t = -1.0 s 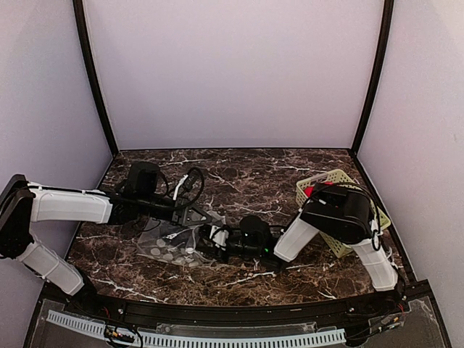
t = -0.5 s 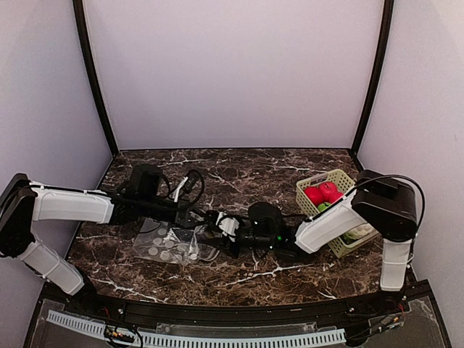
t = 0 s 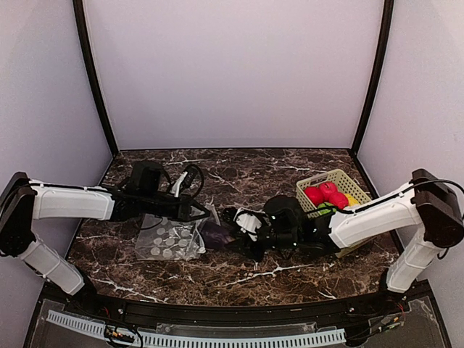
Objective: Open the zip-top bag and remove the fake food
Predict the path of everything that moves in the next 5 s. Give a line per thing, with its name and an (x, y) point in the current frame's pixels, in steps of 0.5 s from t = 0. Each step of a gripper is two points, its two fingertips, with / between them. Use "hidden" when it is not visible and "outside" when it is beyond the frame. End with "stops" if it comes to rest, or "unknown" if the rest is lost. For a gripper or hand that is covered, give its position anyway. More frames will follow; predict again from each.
clear polka-dot zip-top bag: (174, 233) (176, 232) (182, 229) (183, 228) (184, 227) (179, 222) (174, 216) (169, 215) stops
purple toy eggplant: (220, 236) (264, 203) (318, 178) (345, 182) (348, 185) (348, 186) (348, 186) hidden hidden (348, 186) (348, 186)
robot's left gripper: (209, 214)/(209, 214) (210, 214)/(210, 214) (212, 210)/(212, 210) (213, 210)/(213, 210) (213, 209)/(213, 209) (210, 205)/(210, 205) (200, 195)/(200, 195) (189, 200)/(211, 206) (184, 175)/(207, 180) (125, 171)/(152, 171) (79, 186)/(103, 177)
robot's right gripper: (226, 246)/(231, 235) (260, 221)/(268, 212) (321, 183)/(331, 182) (345, 185)/(356, 186) (343, 186)/(364, 186) (330, 182)/(355, 181) (304, 174)/(325, 167) (277, 194)/(294, 184) (267, 189)/(283, 181) (309, 178)/(328, 169) (356, 184)/(372, 175)

